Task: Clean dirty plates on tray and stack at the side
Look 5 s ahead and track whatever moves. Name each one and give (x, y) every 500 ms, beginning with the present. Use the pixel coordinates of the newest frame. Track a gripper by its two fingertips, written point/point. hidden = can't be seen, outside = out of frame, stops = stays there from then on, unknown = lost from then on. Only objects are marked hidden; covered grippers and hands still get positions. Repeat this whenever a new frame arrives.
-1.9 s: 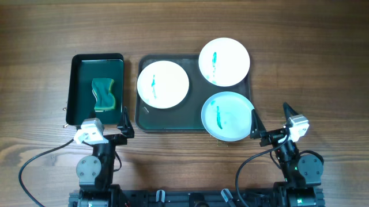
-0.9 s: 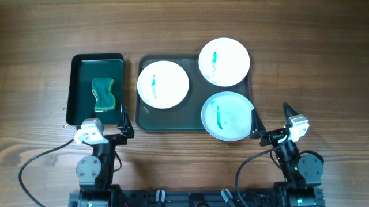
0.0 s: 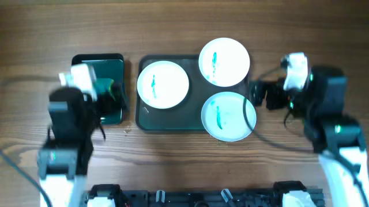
green and yellow sponge: (104, 94) (104, 94) (104, 94) (104, 95) (119, 82) (147, 78) (160, 84) (149, 82) (131, 76) (113, 70) (114, 70)
white plate: (163, 85) (163, 85) (163, 85) (163, 85) (164, 85) (168, 84) (168, 82) (167, 83) (167, 84) (167, 86) (177, 71)
robot's left gripper: (89, 89)/(121, 84) (93, 65)/(121, 58) (86, 79)/(111, 70) (95, 95)/(114, 90) (110, 96)/(110, 96) (159, 80)/(159, 80) (176, 83)/(176, 83) (174, 80)/(174, 80) (152, 71)/(152, 71) (111, 65)/(111, 65) (111, 65)/(111, 65)
robot's right gripper: (250, 83)/(278, 80) (201, 70)/(214, 72) (186, 84)/(187, 84) (186, 84)/(186, 84) (186, 84)/(186, 84) (193, 86)/(194, 86) (192, 85)/(192, 85) (194, 85)/(194, 85) (191, 86)/(191, 86) (192, 85)/(192, 85) (197, 65)/(197, 65)

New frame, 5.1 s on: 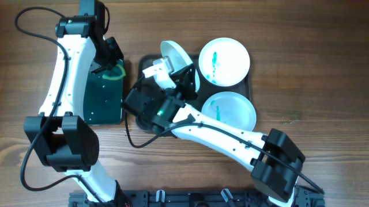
green and yellow sponge: (114, 70) (120, 70) (125, 70) (126, 69) (127, 69) (127, 69) (126, 69) (126, 69) (126, 69) (127, 69) (139, 77)
white plate: (180, 67) (194, 63) (231, 66) (281, 76) (280, 80) stops
light blue plate: (228, 116) (228, 116) (228, 116) (228, 116) (228, 116) (219, 105) (195, 85) (175, 91) stops
robot's left gripper: (111, 65)/(111, 65) (113, 65)/(113, 65) (125, 64)/(125, 64) (125, 64)/(125, 64) (125, 63)/(125, 63) (125, 64)/(125, 64) (125, 64)/(125, 64) (125, 64)/(125, 64) (125, 64)/(125, 64) (125, 63)/(125, 62) (143, 71)/(143, 71)
robot's right gripper: (193, 65)/(193, 65) (186, 72)/(186, 72) (282, 60)/(282, 60) (302, 92)/(304, 93) (264, 106)/(271, 109) (252, 125)/(252, 125) (215, 88)/(215, 88) (195, 99)/(199, 100) (206, 81)/(211, 81) (198, 91)/(202, 91) (196, 93)/(197, 94)

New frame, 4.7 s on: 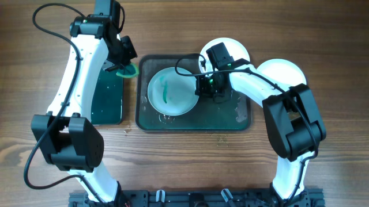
green and yellow sponge: (127, 68) (146, 82) (165, 93) (176, 93) (170, 99) (167, 88) (167, 100) (163, 97) (156, 89) (149, 81) (142, 72)
light blue plate: (174, 91) (174, 92) (174, 91) (175, 88) (172, 93) (172, 89) (171, 95) (172, 94) (175, 89) (188, 83) (201, 76)
robot's left gripper: (126, 62)/(126, 62) (160, 80)/(160, 80) (170, 95)/(170, 95) (171, 84)/(171, 84) (174, 105)/(174, 105) (170, 81)/(170, 81) (163, 103)/(164, 103) (184, 84)/(184, 84) (152, 87)/(152, 87) (141, 67)/(141, 67) (141, 67)/(142, 67)
robot's right gripper: (196, 93)/(197, 94) (196, 93)/(197, 94) (197, 93)/(197, 93) (197, 91)/(198, 91) (196, 93)/(196, 93) (196, 92)/(196, 92) (194, 94)/(194, 94) (199, 91)/(199, 91) (196, 93)/(196, 93) (206, 91)/(206, 91) (221, 77)/(222, 77)

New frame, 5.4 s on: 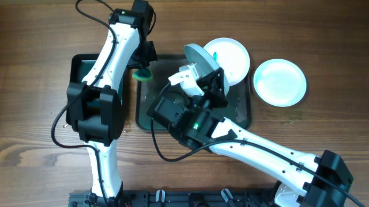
green and yellow sponge: (142, 72) (143, 73) (144, 74) (145, 74) (145, 74) (145, 73) (146, 73) (146, 73) (148, 74) (164, 85) (169, 92)
light blue plate: (207, 71) (204, 75) (220, 79) (277, 82) stops
white plate: (224, 62) (224, 62) (224, 62) (224, 62) (224, 62) (217, 72) (210, 84) (203, 93) (199, 92) (185, 89) (183, 90)
robot's left gripper: (142, 67)/(142, 67) (143, 68)/(144, 68) (144, 69)/(144, 69) (145, 69)/(145, 69) (145, 69)/(145, 69) (145, 68)/(145, 68) (145, 68)/(145, 68) (145, 68)/(145, 68) (148, 68)/(148, 68) (170, 80)/(170, 80) (172, 90)/(173, 90)
robot's right gripper: (221, 69)/(221, 69) (206, 85)/(206, 84) (267, 73)/(267, 73) (307, 90)/(309, 91) (272, 58)/(282, 65) (238, 82)/(242, 84) (229, 98)/(230, 98) (224, 81)/(231, 80) (221, 95)/(221, 95) (205, 93)/(205, 93) (205, 93)/(205, 93)

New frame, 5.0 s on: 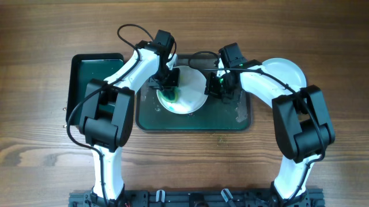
green and yellow sponge: (170, 92) (186, 81) (170, 86) (181, 93) (174, 89) (170, 95) (178, 83) (154, 76) (149, 75) (151, 75) (152, 75)
white plate: (183, 90) (182, 86) (179, 91) (180, 90) (180, 90) (179, 93) (180, 88) (181, 90) (196, 81) (215, 70) (223, 62)
robot's left gripper: (174, 90)/(174, 90) (184, 78)/(184, 78) (170, 84)/(170, 84) (191, 96)/(191, 96) (161, 83)/(161, 83) (185, 106)/(185, 106) (184, 79)/(184, 79) (152, 75)/(152, 75) (152, 69)/(152, 69) stops
robot's right gripper: (205, 93)/(206, 93) (205, 92)/(205, 92) (203, 93)/(204, 94) (204, 93)/(204, 93) (203, 93)/(203, 93) (203, 93)/(203, 93) (204, 93)/(204, 93) (203, 93)/(203, 93) (223, 86)/(223, 86) (239, 73)/(239, 73) (240, 61)/(241, 61)

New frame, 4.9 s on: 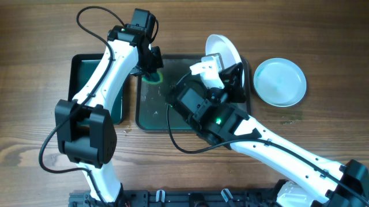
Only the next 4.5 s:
green and yellow sponge: (152, 75) (152, 75) (152, 75) (152, 75) (145, 78) (114, 79) (103, 95) (103, 90) stops
white plate: (225, 61) (217, 68) (226, 72) (265, 76) (281, 80) stops
robot's left gripper: (152, 69)/(153, 69) (152, 69)/(153, 69) (152, 70)/(153, 70) (152, 70)/(153, 70) (152, 71)/(152, 71) (113, 75)/(113, 75) (98, 93)/(113, 90) (68, 58)/(100, 50) stops
robot's right gripper: (241, 63)/(241, 63) (235, 64)/(235, 64) (243, 72)/(243, 72) (309, 86)/(309, 86) (295, 89)/(305, 97) (282, 79)/(299, 89) (276, 81)/(293, 90) (294, 60)/(324, 70) (308, 84)/(346, 91) (292, 71)/(330, 71)

